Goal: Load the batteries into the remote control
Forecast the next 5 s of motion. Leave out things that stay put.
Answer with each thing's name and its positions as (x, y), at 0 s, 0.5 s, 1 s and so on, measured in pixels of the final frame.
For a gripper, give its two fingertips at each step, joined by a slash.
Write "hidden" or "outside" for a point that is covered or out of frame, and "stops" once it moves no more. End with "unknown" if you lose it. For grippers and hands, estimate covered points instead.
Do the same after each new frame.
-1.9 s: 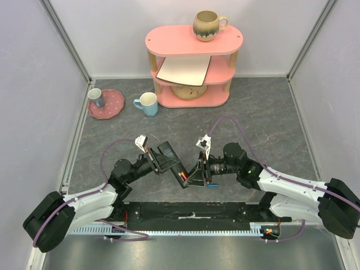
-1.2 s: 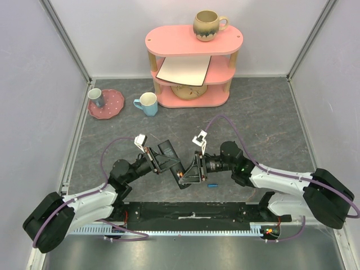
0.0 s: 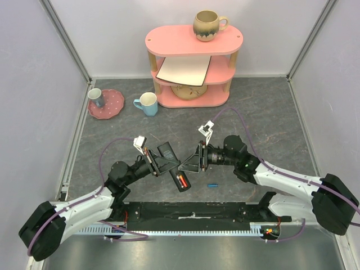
black remote control: (174, 167) (174, 167) (174, 166) (174, 166) (174, 167) (171, 166) (159, 165) (156, 167) stops
robot's left gripper: (179, 162)/(179, 162) (179, 162)/(179, 162) (179, 161)/(179, 161) (179, 162)/(180, 162) (178, 162)/(179, 161) (177, 161)/(177, 161) (162, 158)/(162, 157) (159, 161)/(159, 161) stops
robot's right gripper: (179, 168)/(181, 165) (181, 175)/(183, 172) (181, 178)/(183, 176) (181, 180)/(182, 178) (180, 178)/(181, 176) (180, 166)/(184, 162) (189, 162)/(197, 159) (179, 164)/(187, 161) (177, 159)/(183, 157) (178, 160)/(180, 159) (180, 161)/(180, 161)

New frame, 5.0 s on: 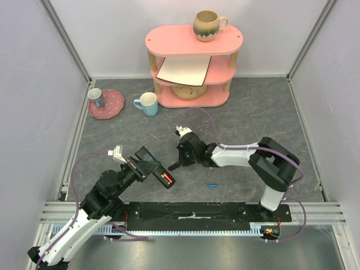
black battery cover: (174, 166) hidden hidden hidden hidden hidden hidden hidden hidden hidden (218, 152)
robot's right gripper: (180, 161)/(180, 161) (199, 145)/(199, 145) (224, 134)/(224, 134) (217, 137)/(217, 137) (214, 148)/(215, 147) (209, 145)/(217, 140) (225, 156)/(235, 153) (221, 152)/(231, 151) (221, 151)/(226, 151) (220, 149)/(220, 149) (220, 152)/(220, 152)

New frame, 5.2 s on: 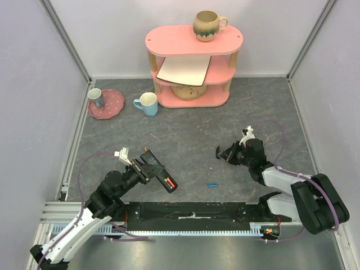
robot's right gripper: (218, 154)/(218, 154) (218, 158)/(218, 158) (220, 156)/(226, 158) (214, 151)/(226, 151) (214, 155)/(224, 154) (216, 155)/(220, 155) (218, 150)/(222, 150) (225, 149)/(227, 152) (224, 145)/(227, 150) (221, 139)/(229, 149) (227, 147)/(233, 145)

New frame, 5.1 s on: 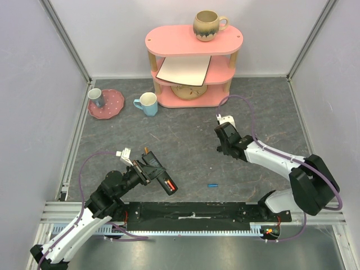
robot's right gripper: (228, 147)/(231, 147) (221, 152)/(221, 152) (220, 153)/(220, 153) (219, 143)/(219, 143) (212, 138)/(224, 133) (216, 143)/(228, 139) (215, 146)/(224, 145) (218, 146)/(223, 145) (220, 146)/(224, 146) (217, 149)/(227, 147) (218, 146)/(225, 143)

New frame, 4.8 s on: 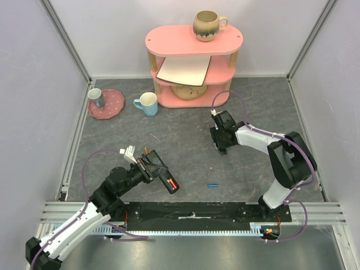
black remote control: (163, 172) (162, 171) (162, 171) (167, 167) (168, 158) stops
black battery cover: (222, 149) (222, 149) (221, 152) (206, 146) (191, 168) (185, 170) (183, 166) (181, 166) (181, 167) stops
robot's left gripper: (166, 168)/(167, 167) (166, 167)/(167, 166) (166, 167)/(167, 166) (170, 164)/(171, 163) (172, 153)/(173, 152) stops
robot's right gripper: (218, 147)/(226, 145) (218, 146)/(225, 143) (219, 148)/(221, 147) (203, 139)/(205, 138) (186, 163)/(188, 161) (183, 162)/(185, 160) (179, 160)/(181, 158) stops

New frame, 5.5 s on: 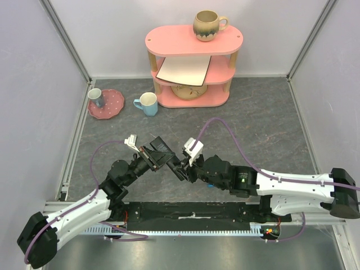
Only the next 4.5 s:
robot's right gripper: (176, 165)/(178, 163) (175, 166)/(178, 163) (176, 166)/(180, 161) (175, 166)/(178, 162) (174, 168)/(179, 161) (173, 168)/(180, 159) (169, 166)/(180, 153) (187, 147)/(200, 139) (181, 159)/(188, 155) (178, 165)/(182, 162)

